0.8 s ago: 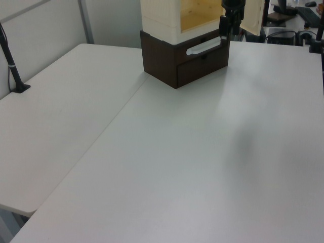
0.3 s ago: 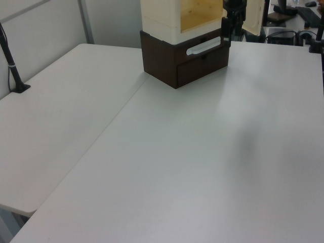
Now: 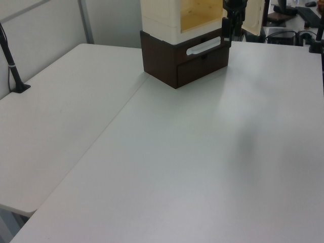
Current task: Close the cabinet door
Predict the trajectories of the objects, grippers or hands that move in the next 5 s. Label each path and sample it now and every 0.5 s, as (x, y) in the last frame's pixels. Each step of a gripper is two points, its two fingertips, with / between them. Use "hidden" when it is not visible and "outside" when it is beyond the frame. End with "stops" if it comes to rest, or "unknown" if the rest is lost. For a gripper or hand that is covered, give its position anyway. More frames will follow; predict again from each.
cream cabinet door: (245, 11) (245, 11) (245, 11) (245, 11) (245, 11) (245, 11) (241, 12) (217, 14) (206, 14) (205, 13) (204, 13)
gripper: (237, 35)/(228, 46) (234, 42)/(231, 46) (233, 31)/(233, 31) outside outside outside outside outside outside outside outside

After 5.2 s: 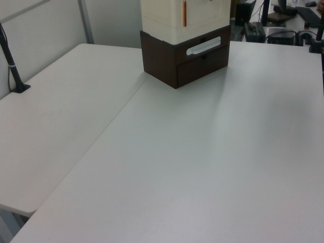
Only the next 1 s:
gripper: outside (214, 17)/(214, 17) (228, 31)/(228, 32)

